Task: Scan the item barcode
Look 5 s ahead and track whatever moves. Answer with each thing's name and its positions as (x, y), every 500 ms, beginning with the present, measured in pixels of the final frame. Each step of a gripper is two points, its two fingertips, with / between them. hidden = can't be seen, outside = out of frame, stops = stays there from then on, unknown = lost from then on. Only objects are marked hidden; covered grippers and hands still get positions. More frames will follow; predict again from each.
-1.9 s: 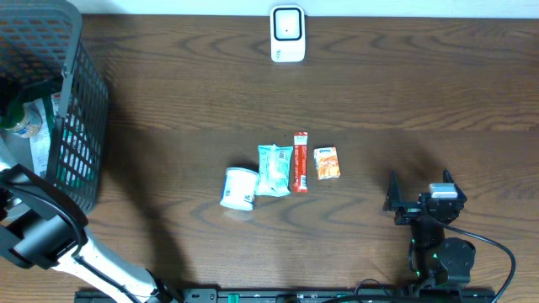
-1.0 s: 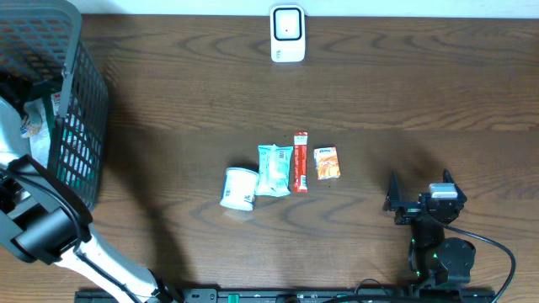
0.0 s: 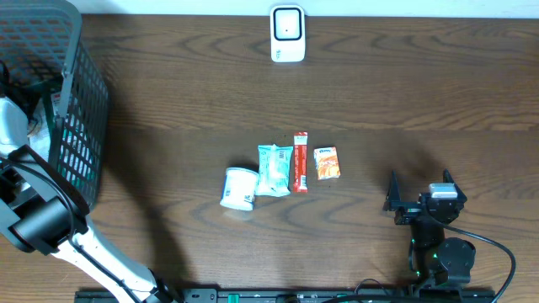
white jar with green lid: (24, 123) hidden hidden hidden (35, 137) (32, 139) (29, 142) (28, 144) (29, 145) (29, 147) (27, 150)
robot's left gripper: (9, 130)/(20, 105) (8, 129)/(19, 107) outside outside outside outside/(15, 88) outside/(26, 119) (7, 154)/(42, 127) (9, 166)/(40, 135) (12, 167)/(37, 137) (21, 167)/(39, 144)

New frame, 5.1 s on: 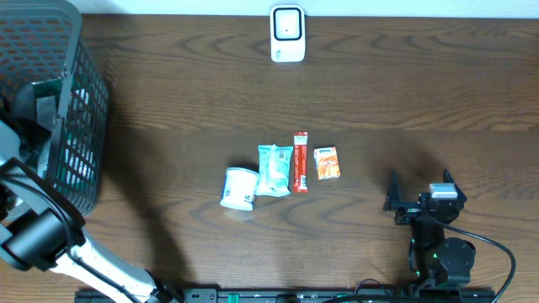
white jar with green lid: (26, 150) hidden hidden hidden (102, 94) (203, 119) (226, 129) (231, 133) stops
robot's left gripper: (18, 164)/(36, 140) outside outside outside (105, 107)/(133, 92) (197, 118)/(222, 115) (211, 126)/(234, 124) (214, 127)/(239, 126) (212, 130)/(242, 128) (169, 72)/(209, 70) outside/(19, 49)

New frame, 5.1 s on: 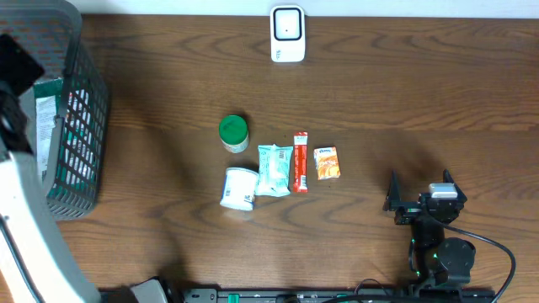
large green and white pouch: (60, 133) (60, 133) (60, 133) (60, 133) (59, 132) (56, 128) (39, 115) (21, 94) (118, 101) (155, 112) (176, 124)
robot's left gripper: outside/(6, 57) (9, 124)/(50, 99) (36, 143)/(75, 125) (46, 150)/(84, 135) (55, 147)/(92, 134) (69, 141)/(75, 139) (42, 109)/(44, 109) outside (124, 104)/(127, 103) (180, 132)/(181, 132) (193, 139)/(194, 139)

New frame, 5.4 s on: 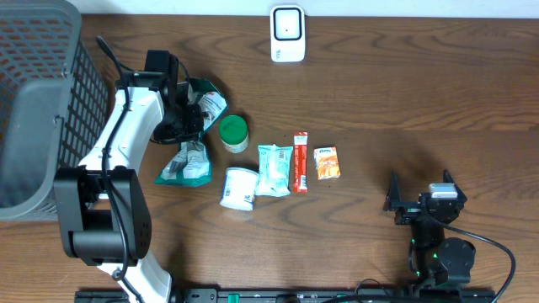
large green and white pouch: (192, 133) (187, 137) (182, 143) stops
robot's left gripper: (193, 137)/(195, 137) (178, 141)/(206, 134) (181, 122)/(182, 121) (167, 115)/(169, 115) (147, 112)/(182, 102) stops
robot's right gripper: (393, 172)/(440, 171) (393, 172)/(440, 171) (393, 172)/(440, 171) (393, 172)/(440, 171) (393, 172)/(440, 171) (393, 172)/(440, 171) (393, 172)/(440, 171) (389, 172)/(434, 171) (388, 176)/(428, 178) (389, 147)/(431, 152) (373, 144)/(392, 150)

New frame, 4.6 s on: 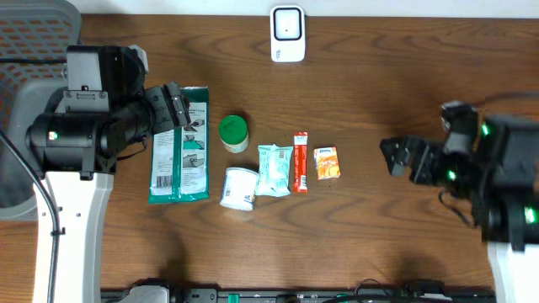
small orange tissue pack: (327, 163) (327, 163) (327, 163) (327, 163) (325, 164) (325, 164) (325, 164) (323, 164) (322, 165) (323, 159) (328, 149)
robot's right gripper: (381, 141)/(422, 149) (378, 148)/(380, 149) (336, 153)/(354, 155) (331, 163)/(345, 165) (330, 158)/(345, 159) (324, 163)/(336, 162) (321, 162)/(333, 163) (322, 159)/(334, 159) (321, 165)/(325, 165) (329, 153)/(329, 153) (332, 149)/(332, 149)

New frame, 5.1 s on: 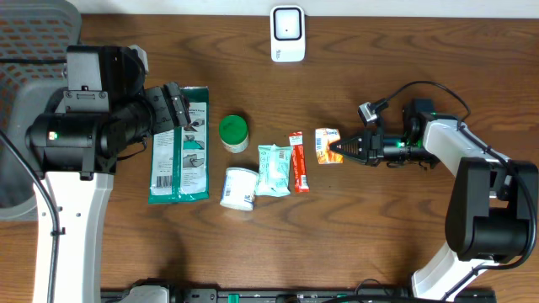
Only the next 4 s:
small orange tissue pack: (328, 146) (302, 163) (308, 162) (310, 152) (314, 145) (314, 144) (313, 143) hidden hidden
robot's right gripper: (331, 147)/(331, 148) (305, 164)/(304, 164) (312, 161)/(312, 161) (316, 146)/(316, 146) (318, 145)/(317, 145) (318, 144)/(317, 144) (325, 142)/(325, 142) (380, 103)/(381, 103) (351, 23)/(351, 23)

